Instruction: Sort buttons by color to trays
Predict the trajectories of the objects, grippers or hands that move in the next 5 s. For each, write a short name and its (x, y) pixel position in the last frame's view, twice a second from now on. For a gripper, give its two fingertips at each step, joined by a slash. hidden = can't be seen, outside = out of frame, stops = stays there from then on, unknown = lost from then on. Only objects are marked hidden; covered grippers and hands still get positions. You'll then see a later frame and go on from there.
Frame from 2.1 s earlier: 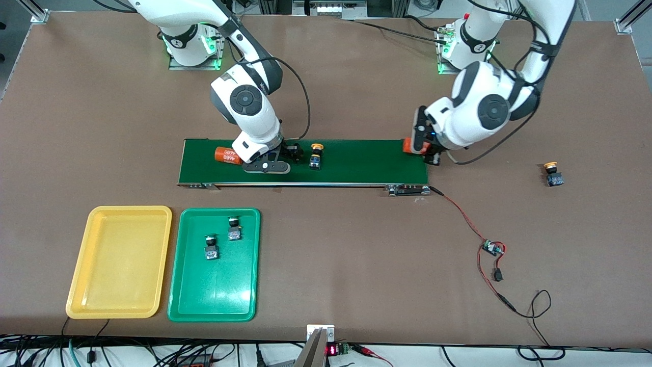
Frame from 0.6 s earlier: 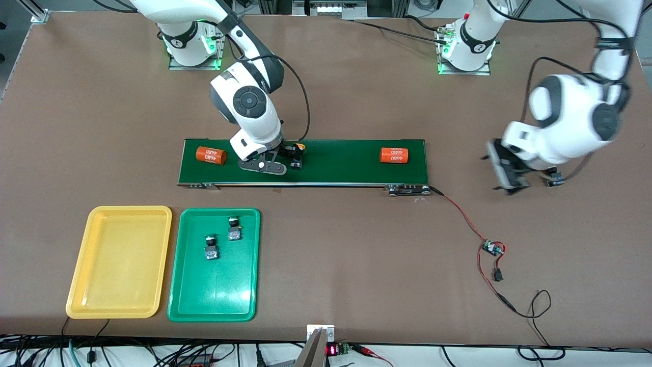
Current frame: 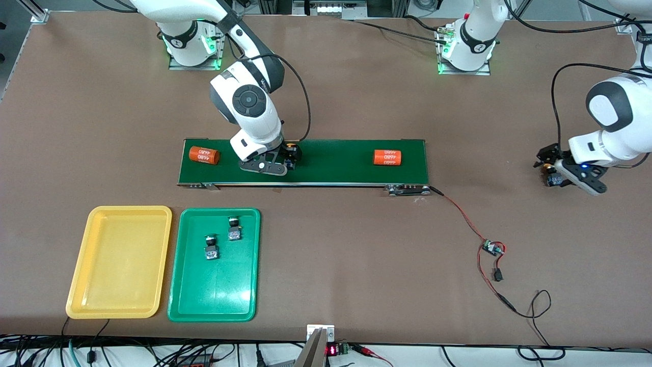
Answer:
orange cylinder: (204, 155) (198, 155) (192, 155) (187, 153) (182, 150) (171, 146) (164, 144) stops
orange cylinder: (387, 157) (381, 161) (375, 161) (369, 161) (362, 161) (356, 161) (350, 161) (343, 161) (337, 160) (331, 160) (324, 160)
yellow-capped push button: (291, 156) (290, 154) (291, 154) (276, 165) (198, 198) (145, 211) (105, 225) (103, 236) stops
yellow-capped push button: (553, 174) (553, 174) (553, 174) (553, 174) (553, 174) (554, 174) (556, 176) (529, 182) (476, 170) hidden hidden
robot's left gripper: (537, 167)/(561, 185) (556, 172)/(583, 181) (544, 176)/(569, 175) (543, 173)/(566, 169) (542, 172)/(567, 169) (544, 174)/(561, 172) (550, 174)/(561, 174) (523, 180)/(534, 183) (471, 169)/(482, 173) (420, 151)/(432, 153) (402, 150)/(414, 151)
robot's right gripper: (264, 157)/(292, 162) (268, 159)/(290, 162) (277, 162)/(287, 164) (261, 172)/(271, 174) (189, 208)/(200, 210) (127, 216)/(138, 217) (100, 228)/(111, 228) (98, 238)/(109, 239) (94, 240)/(112, 241) (87, 232)/(116, 232) (100, 207)/(131, 210)

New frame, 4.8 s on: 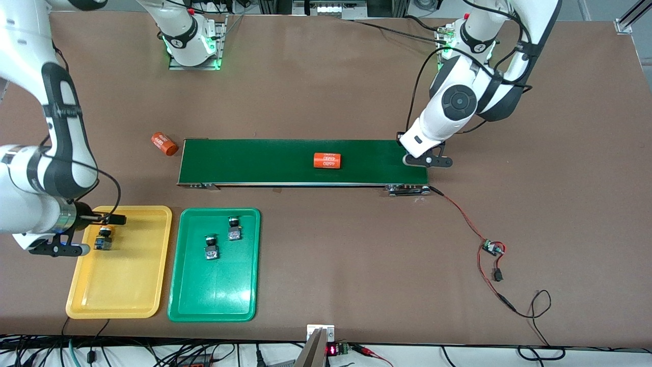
orange cylinder: (327, 160) (320, 160) (314, 160) (308, 160) (301, 160) (294, 160) (288, 160) (282, 160) (276, 160) (270, 160) (263, 160)
yellow-capped push button: hidden hidden (396, 159) (390, 159) (384, 159) (378, 159) (371, 159) (365, 159) (359, 159) (353, 159) (347, 159)
robot's left gripper: (406, 147)/(418, 148) (398, 154)/(409, 155) (390, 159)/(414, 161) (455, 186)/(484, 186) (510, 178)/(543, 176) (550, 167)/(590, 165) (561, 157)/(603, 154) (559, 155)/(600, 153) (559, 154)/(600, 152) (560, 154)/(601, 152) (554, 153)/(596, 152)
robot's right gripper: (93, 219)/(122, 221) (110, 190)/(141, 193) (150, 166)/(181, 170) (186, 142)/(216, 144) (201, 141)/(229, 142) (203, 141)/(231, 143) (200, 143)/(228, 145) stops

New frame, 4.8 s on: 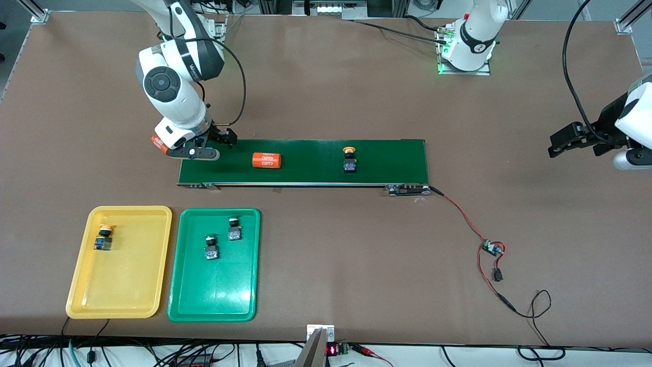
orange cylinder: (266, 160) (260, 160) (254, 160) (249, 160) hidden hidden (229, 160) (223, 160) (216, 160) (210, 160) (204, 160)
yellow-capped push button: (349, 159) (343, 159) (337, 159) (331, 159) (325, 159) (318, 159) (312, 159) (305, 159) (300, 159) (293, 159) (290, 158)
robot's left gripper: (551, 153)/(593, 152) (554, 150)/(597, 148) (554, 148)/(597, 147) (556, 148)/(598, 147) (557, 148)/(599, 147) (554, 143)/(596, 142) (557, 142)/(600, 142) (560, 142)/(603, 142) stops
robot's right gripper: (200, 145)/(228, 146) (201, 148)/(230, 150) (213, 157)/(241, 160) (225, 160)/(254, 161) (238, 155)/(266, 156) (253, 158)/(281, 157) (258, 159)/(286, 159) stops

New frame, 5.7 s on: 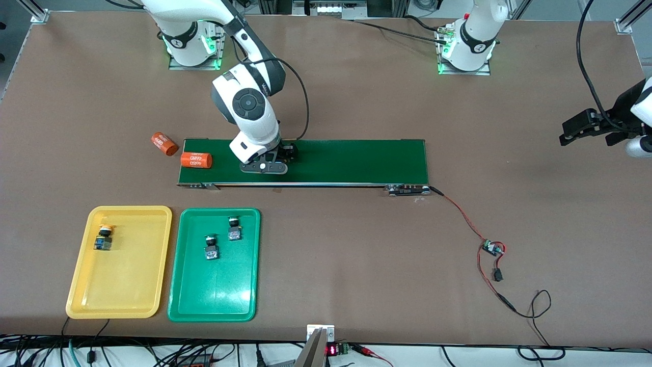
orange cylinder: (196, 160) (190, 160) (184, 160) hidden hidden (151, 163) stops
yellow-capped push button: (286, 155) (283, 154) (270, 157) (211, 176) (162, 201) (116, 227) (123, 237) stops
robot's left gripper: (562, 141)/(605, 142) (562, 141)/(604, 141) (563, 140)/(605, 141) (560, 138)/(602, 138) (555, 136)/(597, 138) (555, 135)/(597, 137) (556, 135)/(598, 137) (556, 135)/(598, 136) (550, 135)/(592, 136) stops
robot's right gripper: (260, 159)/(288, 160) (269, 160)/(282, 161) (253, 160)/(266, 160) (200, 180)/(214, 181) (131, 198)/(146, 199) (110, 225)/(124, 226) (116, 238)/(129, 238) (110, 237)/(138, 239) (98, 226)/(130, 229) (59, 166)/(100, 169) (35, 115)/(78, 120)

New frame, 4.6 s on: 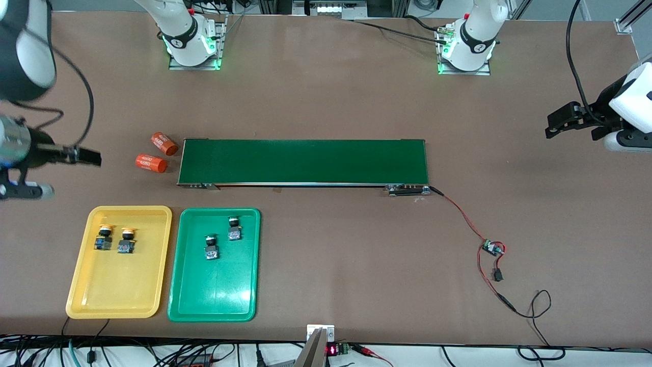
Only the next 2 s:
robot's right gripper: (57, 159)/(98, 162) (35, 112)/(78, 116) (49, 110)/(89, 114) (55, 110)/(94, 114) (63, 112)/(102, 115)

